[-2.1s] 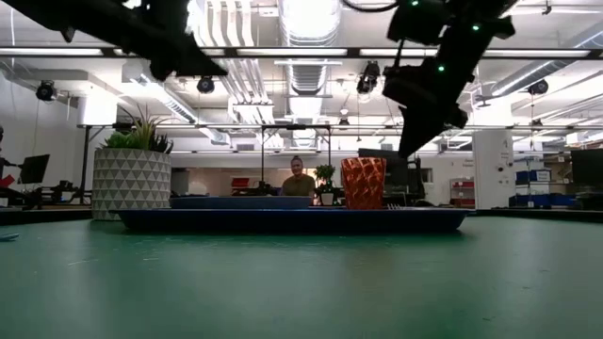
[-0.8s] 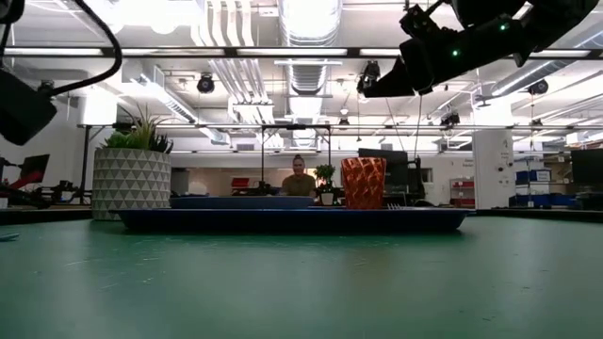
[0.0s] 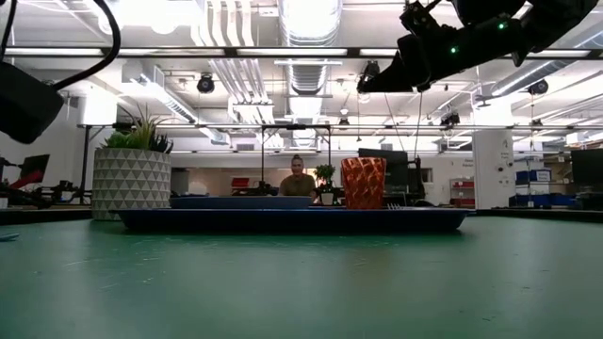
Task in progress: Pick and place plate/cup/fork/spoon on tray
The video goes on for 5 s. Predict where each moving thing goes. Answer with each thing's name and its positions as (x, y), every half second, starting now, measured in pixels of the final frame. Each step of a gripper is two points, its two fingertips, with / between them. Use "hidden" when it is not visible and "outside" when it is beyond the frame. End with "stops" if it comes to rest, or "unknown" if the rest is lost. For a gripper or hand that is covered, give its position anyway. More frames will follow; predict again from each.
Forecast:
spoon with teal handle: (7, 237) (7, 237) (7, 237) (7, 237) (7, 237) (37, 188) (92, 107) (158, 51) (214, 49) (233, 58) (252, 68)
robot's left gripper: outside outside outside outside outside outside (77, 99)/(77, 99) outside outside (271, 5)/(271, 4) (275, 12)/(275, 12)
robot's right gripper: (362, 85)/(362, 85) (362, 85)/(362, 85) (362, 85)/(363, 85) (362, 85)/(362, 85) (362, 85)/(362, 85) (363, 86)/(363, 86) (362, 87)/(362, 87) (360, 31)/(360, 32) outside outside outside

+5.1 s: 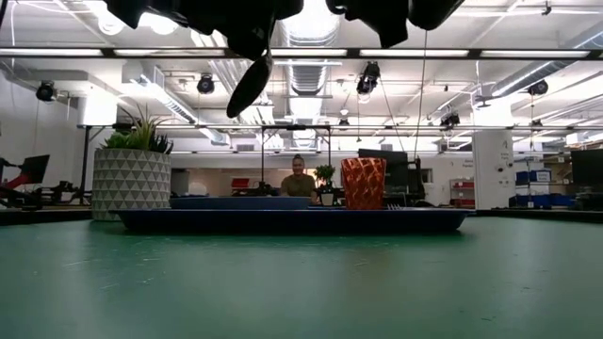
spoon with teal handle: (256, 70) (261, 68) (285, 83) (288, 180) (290, 205) (294, 208) (297, 210) stops
robot's left gripper: (276, 14)/(275, 14) (278, 11)/(277, 11) (286, 29)/(283, 24) (259, 79)/(255, 75) (241, 70)/(237, 64) (229, 99)/(225, 94) (234, 88)/(230, 88) (228, 50)/(226, 51) (225, 50)/(222, 52) (224, 50)/(222, 52) (222, 56)/(220, 59)
robot's right gripper: outside outside outside (289, 9)/(289, 9) (307, 64)/(307, 64) (322, 118)/(322, 119) (324, 132)/(324, 132) (334, 171)/(334, 171) (320, 204)/(321, 205) (318, 219)/(319, 219) (315, 224)/(316, 224)

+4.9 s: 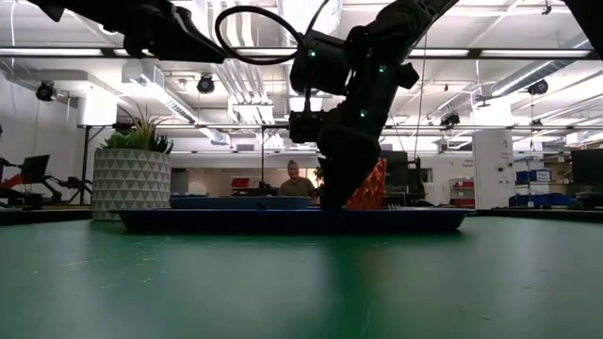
spoon with teal handle: (298, 211) (298, 211) (306, 190) (335, 180) (335, 197) (334, 202) hidden hidden hidden hidden hidden
robot's left gripper: (222, 56)/(220, 58) (222, 56)/(220, 59) (221, 58)/(219, 60) (218, 63)/(217, 67) (213, 74)/(213, 79) stops
robot's right gripper: (315, 224)/(316, 223) (315, 224)/(316, 224) (322, 195)/(322, 195) (333, 182)/(333, 182) (334, 205)/(334, 205) (336, 210)/(336, 210) (334, 210)/(338, 211) (332, 205)/(338, 206) (325, 215)/(325, 215) (328, 218)/(329, 218) (330, 213)/(330, 213)

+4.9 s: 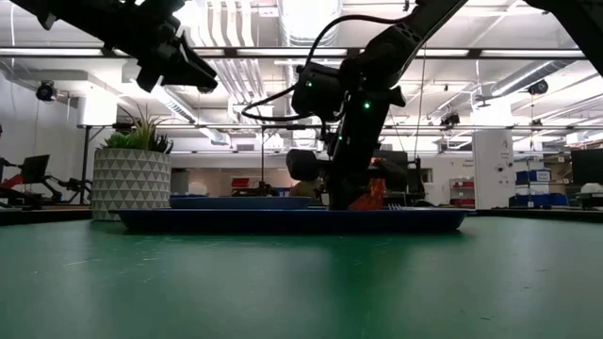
robot's left gripper: (212, 74)/(212, 81) (212, 74)/(212, 81) (234, 93)/(234, 94) (244, 178)/(244, 178) (269, 193)/(269, 193) (286, 183)/(286, 183) (289, 194)/(289, 194) (298, 182)/(298, 182) (277, 193)/(277, 193) (290, 185)/(290, 185) (298, 167)/(298, 167)
robot's right gripper: (330, 216)/(331, 216) (325, 185)/(325, 185) (365, 149)/(365, 149) (391, 107)/(391, 107) (398, 78)/(398, 78) (401, 76)/(401, 76) (398, 87)/(398, 87) (398, 86)/(398, 87) (398, 87)/(398, 87) (399, 88)/(399, 88) (400, 93)/(400, 93)

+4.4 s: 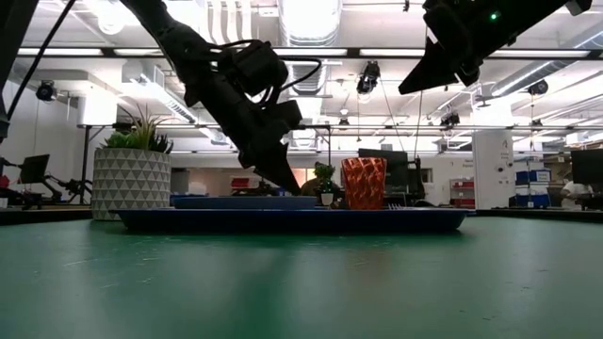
robot's left gripper: (290, 186)/(290, 186) (297, 178)/(297, 178) (278, 111)/(278, 111) (216, 74)/(216, 74) (174, 62)/(174, 62) (159, 64)/(159, 64) (154, 70)/(154, 70) (157, 90)/(157, 90) (157, 96)/(157, 96) (158, 101)/(158, 101) (159, 107)/(159, 107)
robot's right gripper: (399, 88)/(399, 88) (399, 88)/(399, 88) (404, 78)/(404, 78) (435, 75)/(435, 75) (448, 71)/(448, 71) (456, 64)/(456, 64) (470, 61)/(470, 61) (477, 73)/(477, 74) (474, 97)/(474, 97) stops

